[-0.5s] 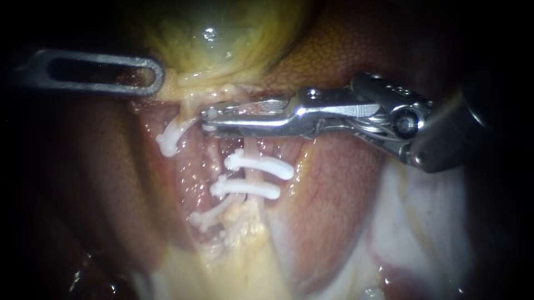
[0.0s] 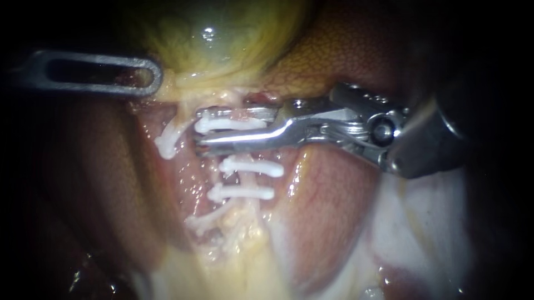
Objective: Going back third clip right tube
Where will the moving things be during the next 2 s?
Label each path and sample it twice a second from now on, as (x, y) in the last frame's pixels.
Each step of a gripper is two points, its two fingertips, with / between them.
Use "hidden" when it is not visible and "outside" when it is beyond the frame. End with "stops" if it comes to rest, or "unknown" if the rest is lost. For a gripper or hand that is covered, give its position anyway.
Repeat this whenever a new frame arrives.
white surgical clip: (231, 125) (241, 139) (241, 143) (233, 142) (233, 142)
white surgical clip: (251, 167) (253, 179) (261, 183) (253, 181) (249, 182)
white surgical clip: (240, 193) (246, 201) (248, 203) (243, 207) (243, 207)
right gripper: (196, 114)/(197, 146) (219, 128)/(211, 170) (255, 129)/(247, 179) (287, 127)/(288, 186) (310, 132)/(311, 194)

